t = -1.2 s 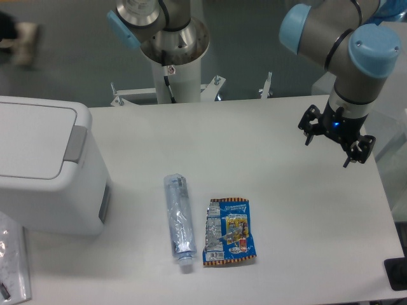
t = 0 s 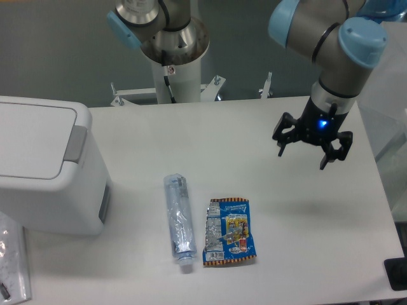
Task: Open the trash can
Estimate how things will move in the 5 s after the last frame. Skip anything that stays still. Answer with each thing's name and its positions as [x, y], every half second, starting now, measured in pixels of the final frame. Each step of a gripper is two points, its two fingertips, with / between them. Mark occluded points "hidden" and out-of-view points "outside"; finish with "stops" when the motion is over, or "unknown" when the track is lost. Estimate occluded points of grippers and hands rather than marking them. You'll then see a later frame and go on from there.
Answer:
gripper: [317, 166]/[278, 154] [313, 177]/[274, 166] [301, 174]/[263, 162] [284, 181]/[246, 169] [283, 180]/[244, 168] [286, 180]/[247, 168] [283, 174]/[244, 163] [242, 178]/[200, 168] [219, 167]/[176, 155] [164, 157]/[118, 142] [130, 155]/[83, 140]

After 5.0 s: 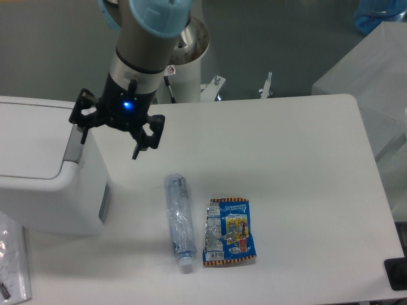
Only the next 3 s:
gripper: [130, 155]/[83, 140] [127, 159]/[80, 145] [128, 158]/[82, 145] [127, 160]/[81, 146] [127, 160]/[82, 147] [159, 158]/[108, 146] [257, 161]/[214, 149]

